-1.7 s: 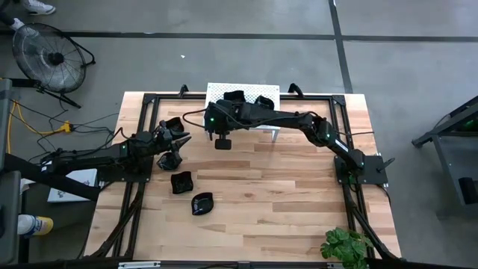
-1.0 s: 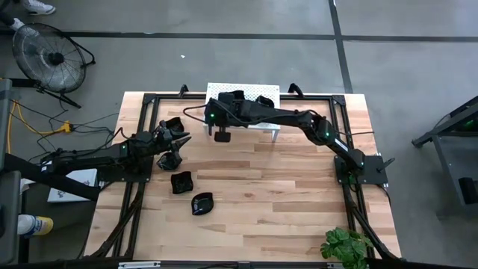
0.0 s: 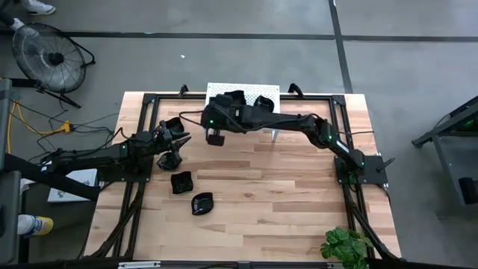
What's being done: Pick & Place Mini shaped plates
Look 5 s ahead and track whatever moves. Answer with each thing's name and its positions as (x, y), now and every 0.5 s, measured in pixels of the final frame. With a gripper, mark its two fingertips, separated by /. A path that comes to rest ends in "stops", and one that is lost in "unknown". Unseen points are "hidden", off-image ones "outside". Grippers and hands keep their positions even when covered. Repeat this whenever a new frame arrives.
robot's right gripper: (210, 118)/(210, 118) (209, 158)/(209, 158) (227, 187)/(227, 187) (231, 204)/(231, 204) (225, 209)/(225, 209) (212, 210)/(219, 209) (209, 200)/(216, 198) (210, 201)/(216, 199) (210, 203)/(216, 201) (212, 202)/(214, 202) (210, 203)/(211, 203)

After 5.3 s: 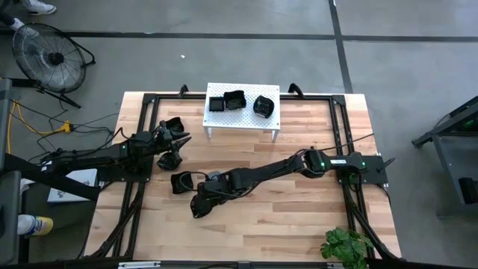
black teardrop mini plate: (201, 206) (219, 197) (243, 174) (249, 136) (262, 108) (266, 96) (267, 105) (268, 109) stops
robot's right gripper: (210, 202)/(210, 202) (228, 191)/(228, 191) (253, 167)/(253, 167) (257, 129)/(257, 129) (268, 100)/(268, 100) (274, 85)/(274, 85) (274, 97)/(274, 97) (272, 98)/(272, 98) (272, 98)/(272, 97) (273, 97)/(275, 94) (271, 103)/(272, 101)

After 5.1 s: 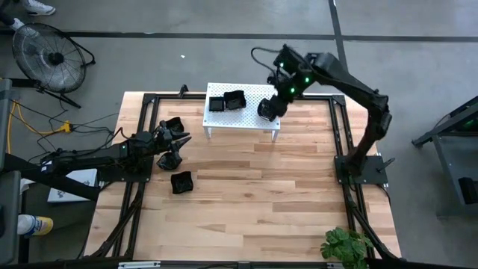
robot's left gripper: (190, 134)/(191, 137) (190, 134)/(191, 137) (190, 134)/(191, 137) (191, 136)/(193, 140) (181, 148)/(182, 151) (173, 161)/(173, 163) (178, 165)/(177, 168) (184, 171)/(183, 176) (183, 169)/(182, 177) (182, 171)/(181, 178) (181, 175)/(181, 176)
robot's right gripper: (268, 109)/(270, 106) (255, 130)/(258, 128) (256, 154)/(259, 151) (259, 165)/(262, 161) (260, 167)/(262, 162) (261, 167)/(263, 162) stops

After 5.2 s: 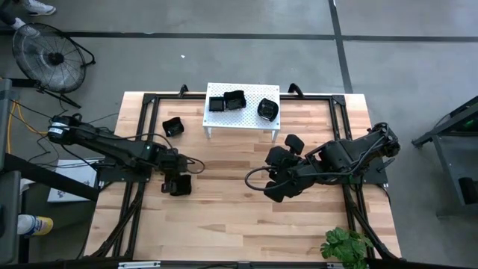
black wavy mini plate: (181, 185) (194, 178) (208, 167) (221, 147) (225, 128) (225, 106) (227, 98) (231, 95) stops
robot's left gripper: (181, 175)/(181, 176) (191, 170)/(191, 170) (205, 156)/(205, 156) (215, 138)/(215, 138) (217, 124)/(217, 124) (216, 103)/(216, 103) (223, 98)/(223, 98) (222, 96)/(222, 96) (229, 97)/(229, 97) (226, 96)/(226, 96) (224, 97)/(224, 97)
robot's right gripper: (263, 168)/(266, 163) (263, 168)/(266, 163) (262, 163)/(265, 159) (262, 163)/(265, 159) (262, 158)/(265, 153) (260, 154)/(264, 150) (260, 154)/(263, 149) (267, 151)/(270, 147) stops

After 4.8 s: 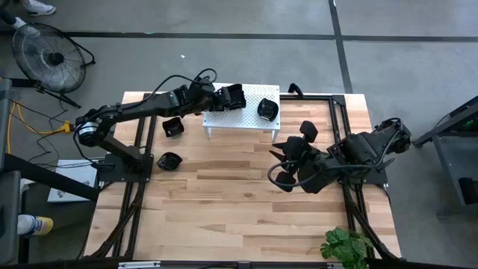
robot's left gripper: (224, 97)/(224, 97) (225, 99)/(225, 99) (225, 96)/(226, 96) (225, 96)/(226, 96) (225, 96)/(226, 96) (225, 96)/(227, 96) (224, 95)/(229, 95) (225, 93)/(232, 95) (220, 88)/(225, 91) (195, 100)/(198, 107) (182, 122)/(184, 131)

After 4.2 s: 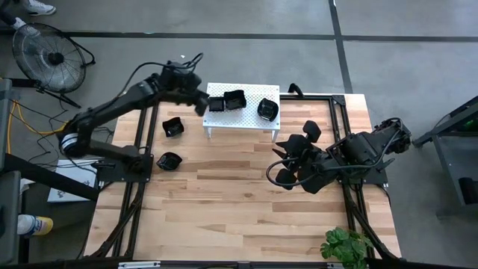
robot's left gripper: (210, 93)/(214, 98) (189, 109)/(192, 117) (180, 129)/(182, 138) (174, 153)/(176, 161) (174, 161)/(177, 168) (174, 158)/(177, 166) (172, 162)/(174, 170) (172, 163)/(174, 171) (172, 159)/(173, 167) stops

